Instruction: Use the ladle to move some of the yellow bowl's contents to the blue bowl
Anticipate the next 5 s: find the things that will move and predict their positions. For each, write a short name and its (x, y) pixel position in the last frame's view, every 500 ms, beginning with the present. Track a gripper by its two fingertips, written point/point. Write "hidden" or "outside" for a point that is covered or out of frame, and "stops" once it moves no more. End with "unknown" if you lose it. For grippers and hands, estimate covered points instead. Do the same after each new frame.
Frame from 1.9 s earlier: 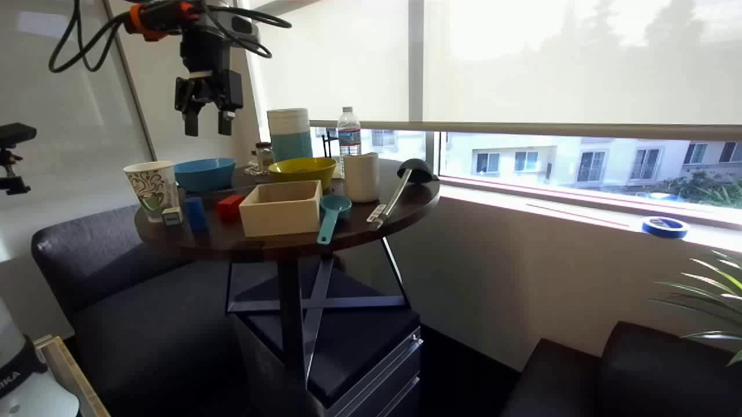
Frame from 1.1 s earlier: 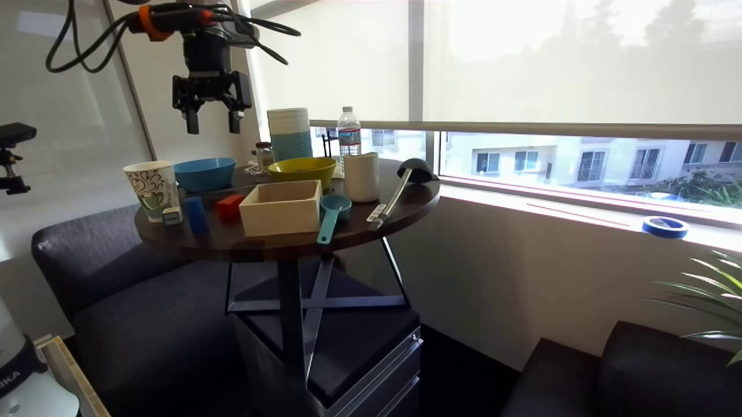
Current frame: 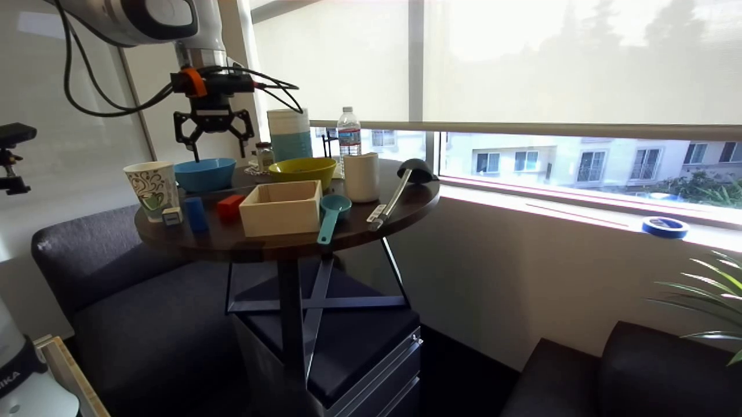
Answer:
gripper: (242, 157)/(200, 161) (241, 158)/(200, 162) (241, 163)/(201, 167) (237, 166)/(200, 173) (231, 174)/(196, 181) (231, 181)/(197, 187) (226, 189)/(202, 194) (229, 186)/(201, 193) (229, 191)/(208, 196) (223, 195)/(217, 197) (223, 195)/(217, 197)

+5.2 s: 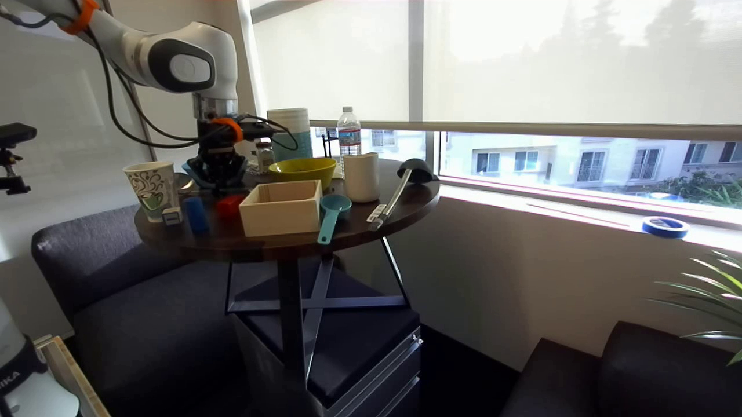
silver metal ladle: (213, 190) (203, 181) (192, 160) (189, 150) (192, 130) (203, 115) (221, 113) (247, 111) (284, 113) (300, 123) (309, 132)
gripper: (222, 195)/(217, 196) (214, 184)/(208, 185) (207, 164)/(201, 165) (205, 157)/(200, 158) (206, 128)/(201, 129) (218, 103)/(212, 104) (224, 107)/(218, 108) (258, 106)/(252, 109) (291, 106)/(286, 109) (306, 118)/(301, 122) (314, 128)/(309, 132)

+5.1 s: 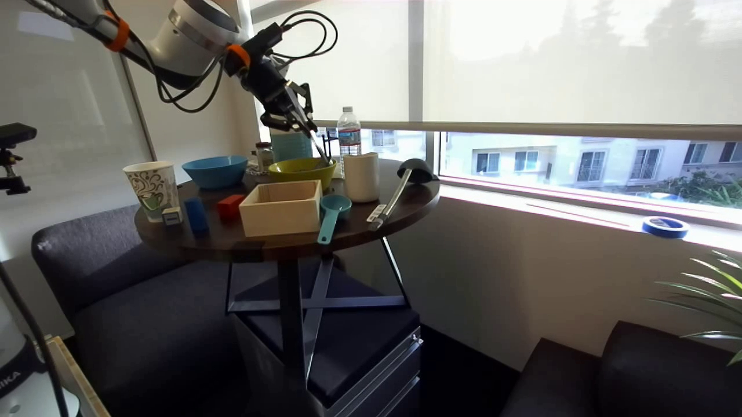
silver metal ladle: (311, 133) (309, 138) (307, 142) (300, 143) (296, 144) (293, 147) (290, 149) (288, 145) (277, 136) (261, 128) (247, 126)
gripper: (315, 129)/(310, 133) (313, 134)/(308, 138) (309, 136)/(305, 139) (303, 140)/(298, 143) (301, 141)/(296, 144) (298, 148)/(292, 150) (295, 153)/(289, 155) (293, 146)/(287, 148) (287, 142)/(281, 143) (263, 125)/(256, 126) (262, 128)/(256, 129)

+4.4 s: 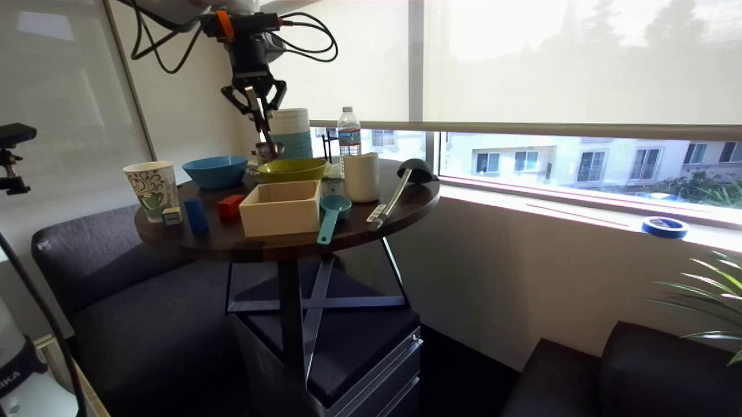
silver metal ladle: (263, 129) (250, 126) (237, 124) (226, 124) (227, 130) (228, 131) (230, 128) (233, 123) (234, 117) stops
gripper: (268, 129)/(261, 131) (263, 127)/(256, 128) (245, 126)/(239, 127) (231, 122)/(225, 123) (237, 129)/(232, 130) (239, 127)/(234, 129) (242, 126)/(238, 129) (244, 122)/(241, 126) (245, 115)/(243, 119) stops

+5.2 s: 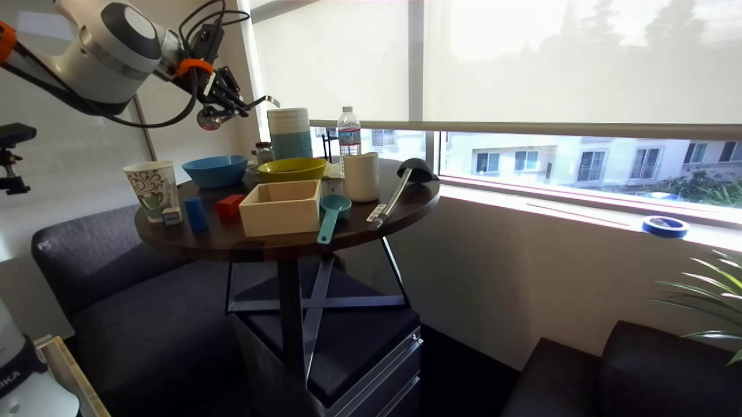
silver metal ladle: (234, 111) (234, 107) (233, 103) (232, 100) (230, 95) (229, 92) (228, 90) (228, 87) (227, 83) (225, 76) (227, 58)
gripper: (246, 110)/(245, 115) (244, 107)/(243, 112) (245, 101)/(244, 107) (244, 100)/(243, 106) (242, 94)/(242, 99) (241, 92)/(241, 97) (241, 90)/(240, 95) (239, 81)/(239, 87) (237, 77)/(238, 83) (237, 73)/(237, 79) (235, 54)/(236, 60)

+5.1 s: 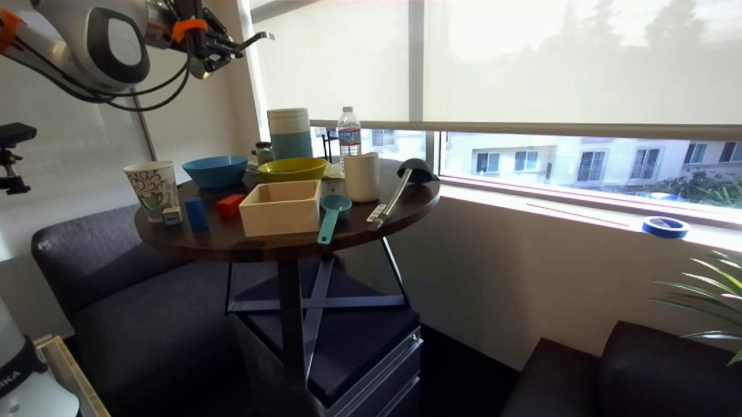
silver metal ladle: (227, 53) (241, 50) (252, 49) (259, 50) (265, 51) (272, 53) (284, 58) (292, 67) (295, 80) (297, 94) (298, 106)
gripper: (238, 50)/(238, 56) (252, 43)/(252, 49) (260, 37)/(259, 41) (272, 41)/(272, 44) (277, 48)/(277, 51) (279, 45)/(279, 48) (291, 47)/(291, 49) (299, 53)/(299, 55) (301, 70)/(301, 71) (302, 76)/(302, 78) (303, 100)/(303, 101)

